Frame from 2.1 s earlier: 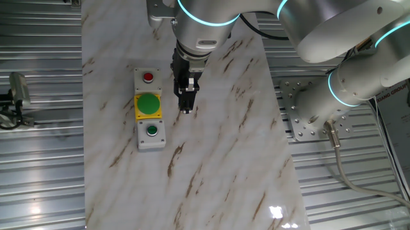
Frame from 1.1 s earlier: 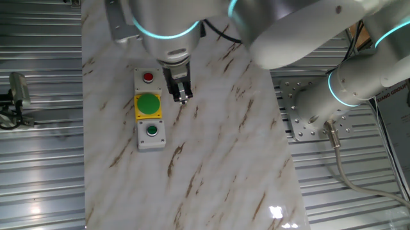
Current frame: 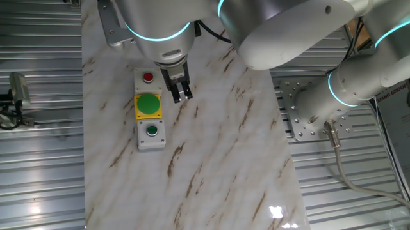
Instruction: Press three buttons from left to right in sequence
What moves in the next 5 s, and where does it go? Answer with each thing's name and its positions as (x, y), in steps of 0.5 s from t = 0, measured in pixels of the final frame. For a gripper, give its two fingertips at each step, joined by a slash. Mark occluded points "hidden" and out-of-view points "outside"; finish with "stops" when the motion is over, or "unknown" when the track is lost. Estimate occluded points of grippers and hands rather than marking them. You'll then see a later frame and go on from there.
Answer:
gripper: (180, 91)/(180, 91) (181, 90)/(181, 90) (181, 84)/(181, 84) (181, 75)/(181, 75) (178, 66)/(178, 66) (175, 65)/(175, 65) (183, 66)/(183, 66) (188, 66)/(188, 66) (178, 64)/(178, 64) (167, 64)/(167, 64) (159, 66)/(159, 66)

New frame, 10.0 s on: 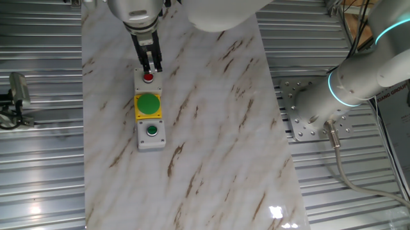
gripper: (155, 70)/(155, 70) (154, 70)/(154, 70) (155, 69)/(155, 69) (156, 69)/(156, 69) (154, 70)/(154, 70) (151, 69)/(151, 69) (148, 70)/(148, 70) (148, 72)/(148, 72) (147, 73)/(147, 73) (145, 76)/(145, 76) (145, 77)/(145, 77)

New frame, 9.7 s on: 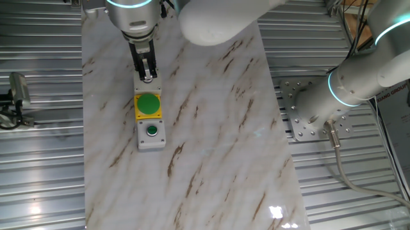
gripper: (149, 76)/(149, 76) (148, 73)/(148, 73) (146, 75)/(146, 75) (144, 79)/(144, 79) (143, 87)/(143, 87) (142, 91)/(142, 91) (139, 95)/(139, 95) (139, 96)/(139, 96) (140, 95)/(140, 95) (137, 97)/(137, 97) (141, 94)/(141, 94)

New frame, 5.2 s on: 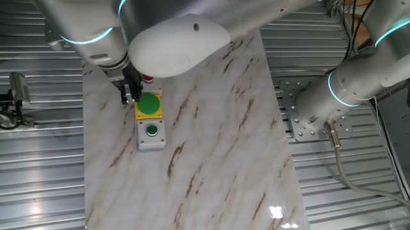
gripper: (140, 94)/(140, 94) (141, 94)/(141, 94) (141, 94)/(141, 94) (139, 94)/(139, 94) (142, 94)/(142, 94) (141, 95)/(141, 95) (143, 100)/(143, 100) (147, 101)/(147, 101) stops

